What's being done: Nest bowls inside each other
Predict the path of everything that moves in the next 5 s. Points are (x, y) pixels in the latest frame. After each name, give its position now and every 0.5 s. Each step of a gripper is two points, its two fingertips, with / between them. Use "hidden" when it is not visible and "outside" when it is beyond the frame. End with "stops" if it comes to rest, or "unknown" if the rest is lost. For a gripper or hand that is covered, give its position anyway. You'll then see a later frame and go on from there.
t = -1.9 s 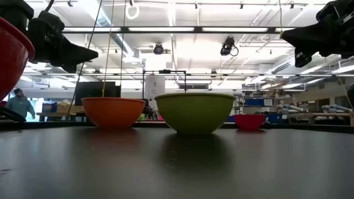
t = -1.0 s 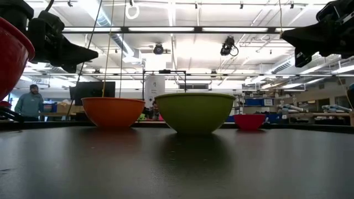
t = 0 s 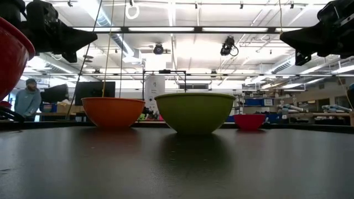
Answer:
large red bowl: (12, 58) (12, 58) (12, 58) (12, 58) (12, 58) (12, 58) (15, 61) (32, 76) (34, 78) stops
left gripper: (97, 38)/(97, 35) (97, 35)/(96, 33) (101, 45)/(101, 42) (90, 46)/(104, 35) (66, 46)/(79, 31) (40, 47)/(47, 29) (22, 47)/(23, 28) (34, 47)/(30, 30) (101, 53)/(100, 43) (106, 91)/(107, 87) (105, 104)/(105, 101)
right gripper: (279, 38)/(282, 34) (275, 40)/(277, 36) (265, 54)/(265, 51) (233, 42)/(232, 37) (222, 48)/(220, 43) (216, 62)/(214, 55) (212, 72)/(209, 64) (211, 71)/(209, 63) (212, 73)/(208, 65) (212, 80)/(209, 73) (212, 84)/(209, 77)

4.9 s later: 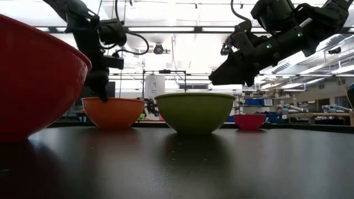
orange bowl: (113, 112) (111, 111) (100, 81) (47, 30) (38, 62) hidden hidden hidden hidden hidden hidden
green bowl: (195, 112) (195, 112) (195, 112) (195, 112) (195, 112) (195, 112) (195, 112) (195, 112) (194, 112) (193, 112) (120, 77)
left gripper: (106, 102)/(105, 100) (103, 109)/(103, 105) (92, 77)/(93, 73) outside outside outside (101, 43)/(104, 39) (136, 60)/(142, 55) (156, 83)/(163, 78) (160, 108)/(166, 104) (103, 70)/(109, 65)
right gripper: (212, 84)/(209, 77) (212, 83)/(209, 77) (213, 85)/(209, 78) (214, 86)/(210, 79) (216, 85)/(211, 77) (236, 85)/(231, 78) (257, 85)/(250, 79) (250, 87)/(242, 83) (247, 87)/(238, 84) (250, 86)/(242, 83) (252, 89)/(244, 85)

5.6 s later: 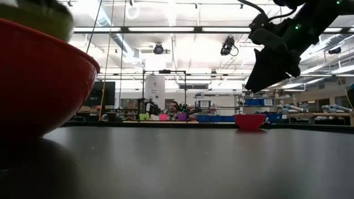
blue bowl: (351, 96) (351, 96) (351, 96) (351, 96) (351, 93) (349, 87) (350, 91) (350, 98) (344, 104) (343, 105) (318, 93)
left gripper: (33, 25)/(40, 19) (54, 28)/(67, 28) (78, 33)/(95, 37) (116, 47)/(124, 46) (142, 52)/(145, 46) (151, 43)/(152, 30) (151, 43)/(152, 30) (151, 43)/(152, 30) (150, 44)/(152, 32) (151, 46)/(153, 34) (148, 49)/(150, 36)
right gripper: (254, 93)/(246, 88) (264, 101)/(257, 96) (272, 107)/(267, 103) outside outside outside outside outside outside outside outside

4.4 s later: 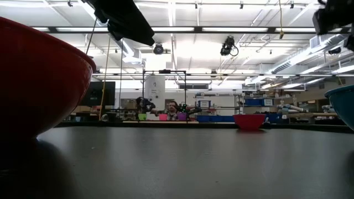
blue bowl: (343, 105) (343, 103) (216, 53) (105, 26) (47, 39) hidden hidden hidden hidden hidden hidden
small pink bowl: (249, 122) (249, 122) (249, 122) (249, 122) (249, 122) (249, 122) (249, 122) (240, 117) (217, 104) (193, 92) (139, 64)
left gripper: (152, 46)/(154, 34) (148, 49)/(150, 36) outside outside outside (77, 21)/(80, 18) (77, 47)/(81, 41) (80, 55)/(83, 48) (87, 36)/(90, 32) (94, 18)/(96, 15) outside
right gripper: outside outside outside (127, 27)/(125, 21) (86, 36)/(82, 31) (146, 59)/(134, 56) (205, 81)/(197, 82) (232, 93)/(226, 94) (210, 87)/(206, 86) (189, 81)/(186, 78) (139, 53)/(137, 48)

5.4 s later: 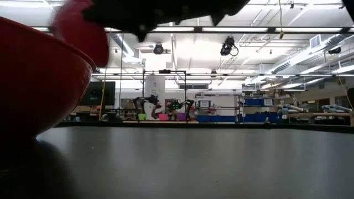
left gripper: outside outside (101, 18)/(105, 11) (110, 51)/(114, 48) (110, 26)/(135, 18) (107, 10)/(127, 0) (103, 22)/(99, 13) (103, 37)/(101, 29) (94, 31)/(91, 23) (91, 32)/(86, 23) (93, 36)/(88, 28)
right gripper: (84, 19)/(82, 13) (8, 20)/(2, 11) (110, 54)/(99, 50) (187, 56)/(184, 45) (234, 36)/(225, 17) (266, 19)/(265, 0) (274, 14)/(288, 1) (276, 19)/(286, 5) (283, 22)/(296, 7) (286, 25)/(301, 11) (283, 32)/(296, 17)

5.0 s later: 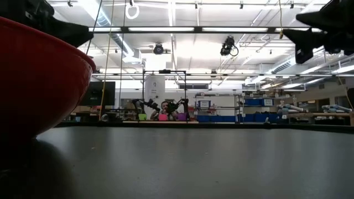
left gripper: (93, 36)/(88, 28) (93, 40)/(89, 34) (92, 45)/(90, 40) (91, 49)/(91, 46) stops
right gripper: (283, 32)/(296, 17) (281, 36)/(290, 25) (280, 40)/(285, 33) (278, 45)/(279, 41) (280, 45)/(282, 41) stops

